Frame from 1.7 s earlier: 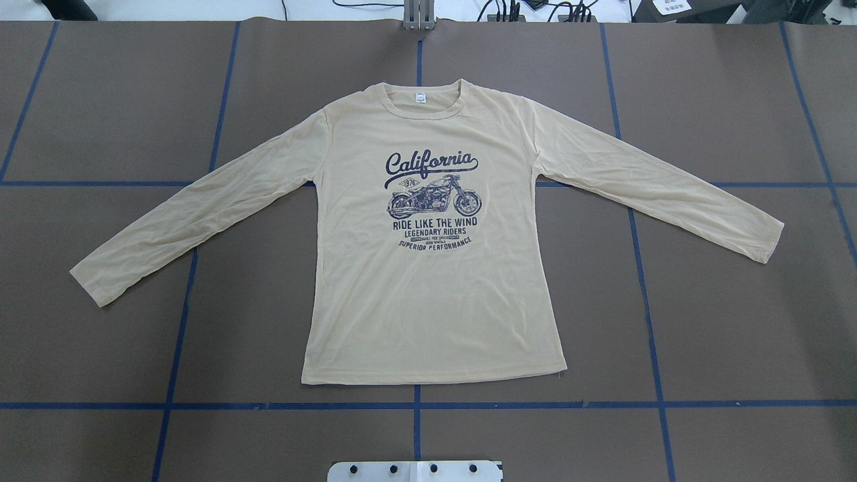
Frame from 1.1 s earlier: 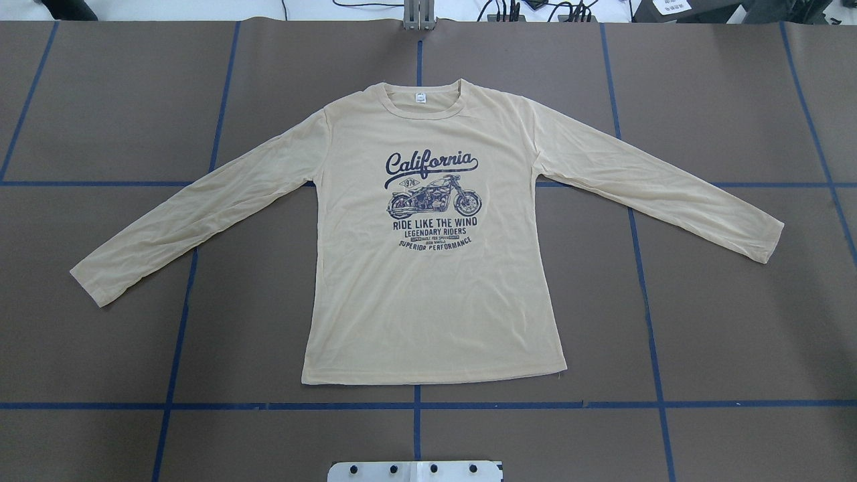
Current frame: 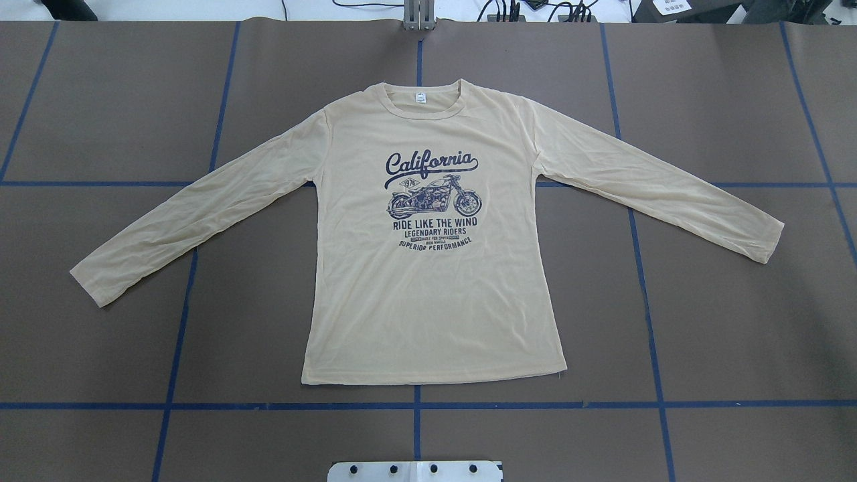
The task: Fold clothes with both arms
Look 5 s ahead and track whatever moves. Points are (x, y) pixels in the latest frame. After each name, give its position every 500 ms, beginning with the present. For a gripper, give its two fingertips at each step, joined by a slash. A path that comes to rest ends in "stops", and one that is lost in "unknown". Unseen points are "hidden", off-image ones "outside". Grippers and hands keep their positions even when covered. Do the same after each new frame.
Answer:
cream long-sleeve shirt: (424, 228) (424, 228) (424, 228) (424, 228) (424, 228) (424, 228) (424, 228) (424, 228) (423, 227) (417, 227) (407, 227)
robot's right gripper: outside (781, 185)/(830, 175) (773, 211)/(814, 206) (766, 224)/(804, 220) (761, 230)/(794, 226) (762, 230)/(788, 227) (766, 230)/(784, 227) (772, 230)/(779, 229) (775, 217)/(775, 217) (729, 163)/(729, 163) (577, 115)/(577, 115)

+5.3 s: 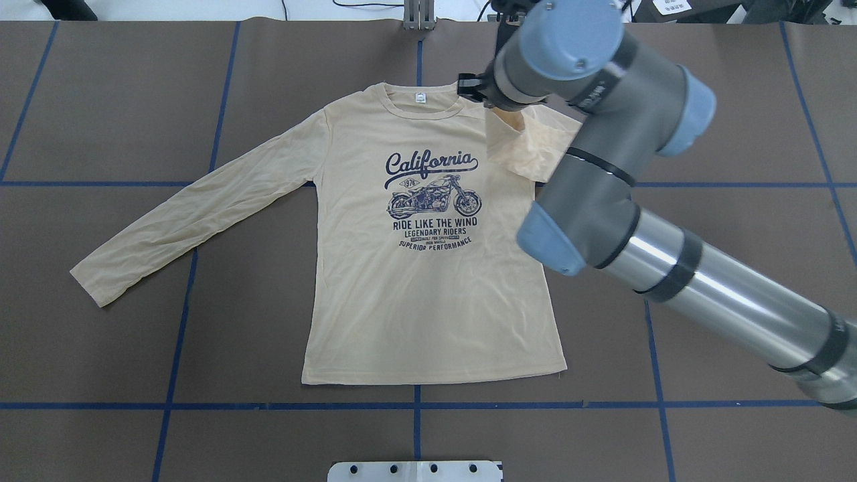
robot's left gripper: outside outside outside outside outside (21, 136)/(66, 153) (7, 196)/(53, 210) (33, 234)/(78, 241) (46, 245)/(78, 249) (58, 255)/(87, 258) (63, 261)/(91, 264)
robot's right gripper: (487, 102)/(487, 102) (352, 102)/(352, 102) (290, 123)/(290, 123) (265, 113)/(290, 116) (302, 62)/(359, 69) (471, 67)/(529, 65) (647, 113)/(706, 98) (754, 145)/(808, 130) (776, 149)/(829, 135) stops

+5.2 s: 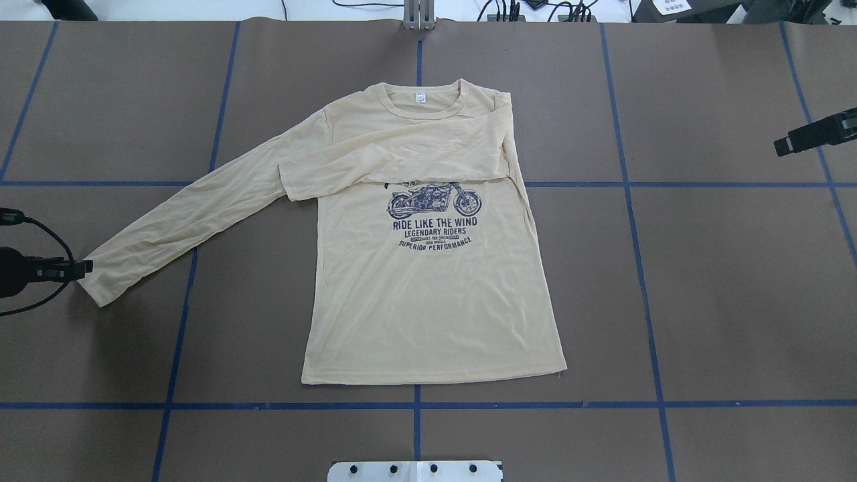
cream long-sleeve shirt: (391, 232) (391, 232) (391, 232) (391, 232) (393, 232) (404, 232) (414, 233) (423, 234) stops
robot's left gripper: (64, 263)/(91, 266) (68, 267)/(92, 270) (69, 269)/(92, 272) (84, 269)/(86, 269) (97, 261)/(97, 261) (178, 201)/(178, 201) (292, 133)/(292, 133) (399, 73)/(399, 73) (474, 72)/(475, 72) (503, 81)/(503, 81) (509, 87)/(544, 71)
robot's right gripper: (779, 149)/(832, 135) (780, 148)/(833, 134) (780, 148)/(833, 134) (779, 147)/(832, 133) (778, 145)/(831, 131) (777, 145)/(829, 131) (777, 145)/(830, 131) (780, 146)/(833, 133) (811, 141)/outside (817, 138)/outside (813, 133)/outside

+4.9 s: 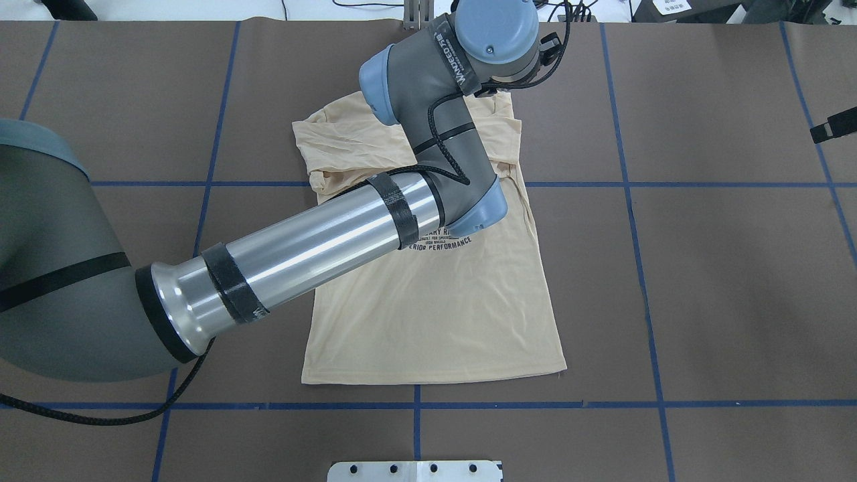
robot's left gripper: (510, 83)/(530, 73) (489, 111)/(543, 96) (392, 152)/(444, 151) (301, 209)/(351, 215) (274, 278)/(323, 284) (282, 338)/(328, 338) (297, 365)/(328, 365) (301, 372)/(327, 372) (303, 373)/(322, 372) (303, 373)/(320, 373) (310, 373)/(311, 373)
robot's right gripper: (815, 136)/outside (772, 132)/(823, 125) (662, 176)/(714, 176) (576, 266)/(630, 265) (575, 297)/(629, 295) stops

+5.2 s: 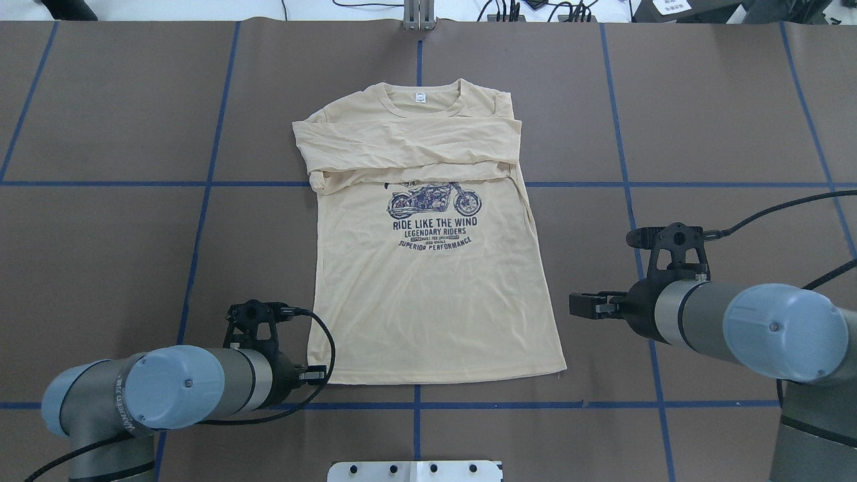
cream long-sleeve shirt: (426, 236) (426, 236) (426, 236) (426, 236) (426, 236) (426, 236) (426, 236) (426, 259) (425, 282) (422, 276) (419, 270)
robot's left gripper: (312, 373)/(313, 373) (320, 373)/(320, 373) (322, 373)/(323, 373) (323, 374)/(324, 374) (323, 376)/(324, 376) (324, 378)/(324, 378) (324, 379)/(324, 379) (321, 383)/(321, 383) (285, 426)/(286, 426) (271, 445)/(272, 445) (300, 368)/(300, 368)
robot's right gripper: (574, 301)/(628, 298) (559, 314)/(612, 314) (548, 337)/(595, 335) (544, 350)/(572, 348) (547, 360)/(570, 358) (550, 362)/(569, 360) (559, 362)/(560, 361) (554, 365)/(555, 365) (569, 406)/(570, 406) (576, 397)/(577, 397) (552, 321)/(553, 321)

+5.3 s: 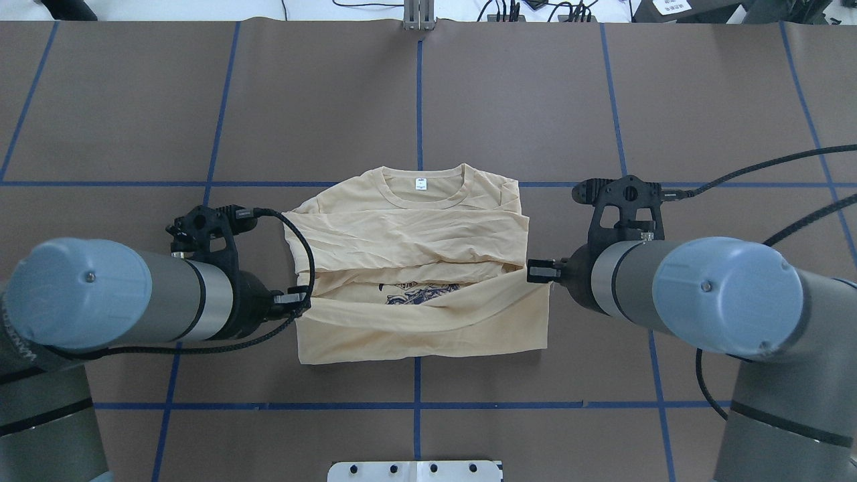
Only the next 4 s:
cream long-sleeve shirt: (418, 266) (416, 258) (416, 254) stops
robot's left gripper: (298, 312)/(299, 311) (283, 243)/(284, 243) (293, 204)/(293, 204) (293, 187)/(294, 187) (290, 189)/(291, 189) (279, 182)/(313, 181) (260, 207)/(309, 208) (282, 283)/(329, 283) (295, 307)/(330, 307)
robot's right gripper: (551, 273)/(552, 273) (548, 218)/(549, 218) (543, 190)/(545, 190) (532, 180)/(533, 180) (533, 183)/(535, 183) (508, 165)/(540, 167) (506, 160)/(558, 161) (513, 163)/(565, 163) (513, 163)/(565, 163)

